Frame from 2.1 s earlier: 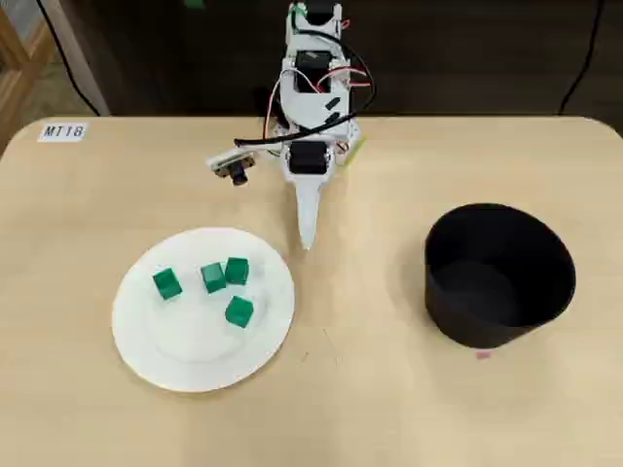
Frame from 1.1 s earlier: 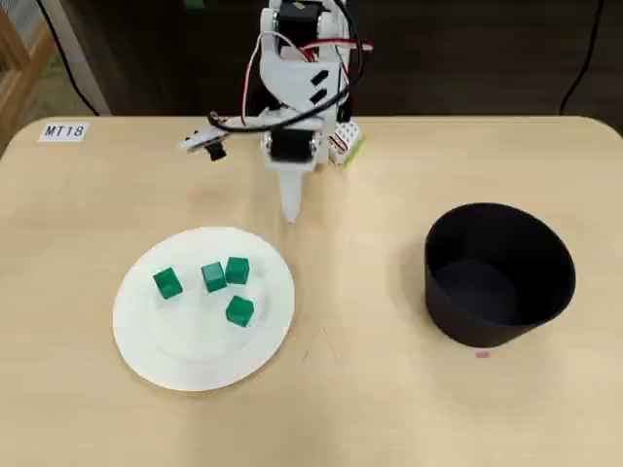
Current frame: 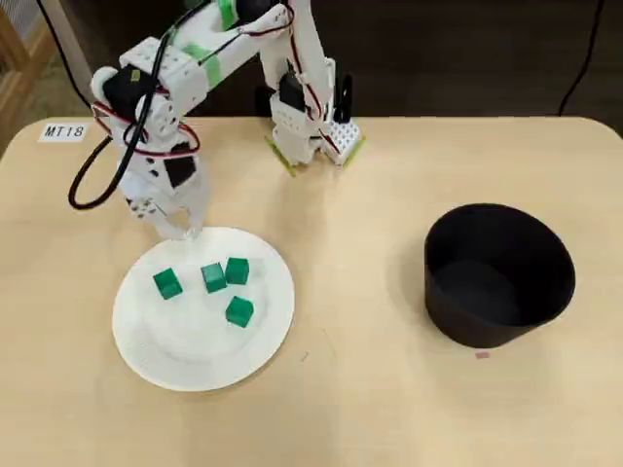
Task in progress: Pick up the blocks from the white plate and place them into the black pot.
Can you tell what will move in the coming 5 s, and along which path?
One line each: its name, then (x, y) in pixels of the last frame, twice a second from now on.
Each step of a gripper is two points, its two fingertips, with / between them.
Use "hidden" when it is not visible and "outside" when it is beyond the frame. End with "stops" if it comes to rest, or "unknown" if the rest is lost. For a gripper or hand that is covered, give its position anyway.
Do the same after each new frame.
green block: (167, 284) (167, 284) (167, 284) (162, 292) (156, 302) (149, 312) (477, 217) (502, 250) (497, 310) (495, 306) (494, 306)
gripper: (194, 230)/(193, 230) (192, 248)/(150, 268) (192, 257)/(153, 279) (187, 271)/(151, 292) (181, 281)/(167, 290) (162, 316)/(146, 328) (469, 230)/(483, 236) (504, 252)/(519, 257) (497, 256)/(539, 271) (345, 257)/(345, 257) (237, 249)/(237, 249)

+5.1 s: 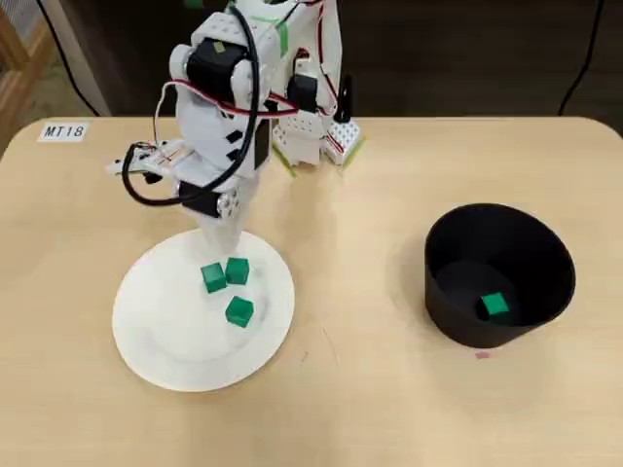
green block: (239, 311) (239, 311) (239, 311) (239, 311) (239, 311) (239, 311) (239, 311) (326, 291) (413, 270) (479, 260) (497, 276)
gripper: (229, 250)/(229, 250) (234, 275)/(234, 275) (252, 288)/(246, 317) (246, 273)/(224, 325) (250, 272)/(226, 325) (255, 272)/(233, 322) (253, 289)/(240, 313) (244, 300)/(236, 314) (341, 277)/(343, 284) (497, 258)/(513, 262) (489, 265)/(538, 283)

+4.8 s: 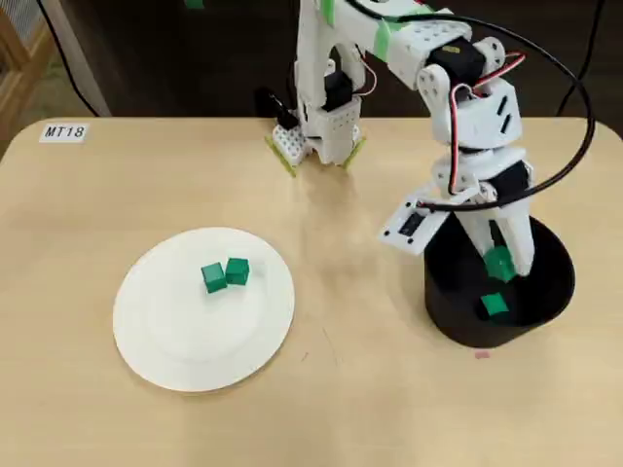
green block: (494, 306) (503, 317) stops
green block: (499, 264) (493, 294) stops
gripper: (498, 264)/(521, 271) (450, 266)/(451, 267) (253, 227)/(246, 263) (240, 207)/(229, 260) (241, 204)/(237, 254) (237, 219)/(239, 281) (237, 245)/(234, 306) (242, 252)/(229, 311) (236, 251)/(216, 306) (236, 260)/(218, 304) (235, 267)/(223, 290)

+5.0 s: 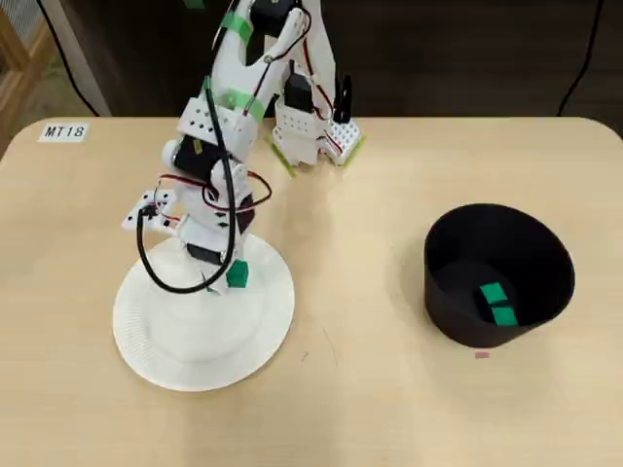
green block: (503, 317) (503, 317) (503, 317) (503, 317) (503, 317) (503, 317) (513, 309) stops
green block: (237, 273) (263, 272) (288, 270) (395, 221) (485, 214) (500, 245) (483, 310) stops
gripper: (235, 267)/(223, 290) (233, 269)/(226, 282) (224, 284)/(213, 294) (382, 230)/(381, 238) (479, 215)/(486, 222) (486, 255)/(496, 262) (443, 261)/(443, 261) (228, 249)/(228, 249) (216, 249)/(216, 249) (210, 250)/(191, 258) (221, 239)/(195, 249)

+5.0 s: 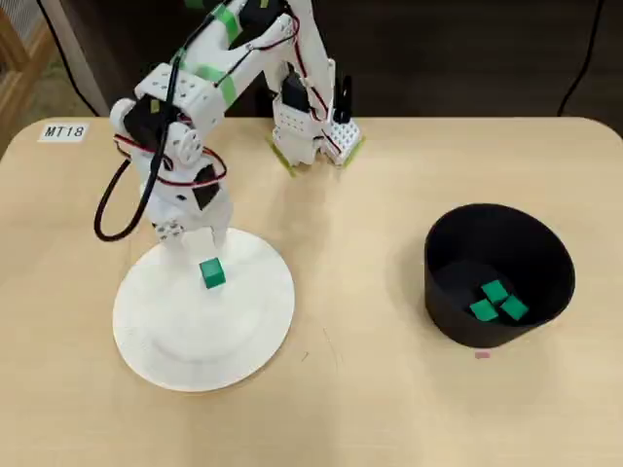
green block: (212, 272) (212, 272) (212, 272) (212, 272) (221, 269) (266, 282) (473, 232) (509, 243) (496, 306) (494, 320) (494, 320)
gripper: (221, 239)/(195, 249) (232, 227)/(202, 242) (229, 240)/(193, 265) (231, 249)/(198, 273) (230, 260)/(219, 269) (252, 289)/(242, 293) (507, 223)/(520, 221) (506, 249)/(518, 249) (483, 265)/(487, 265) (319, 261)/(319, 261) (317, 249)/(317, 249)

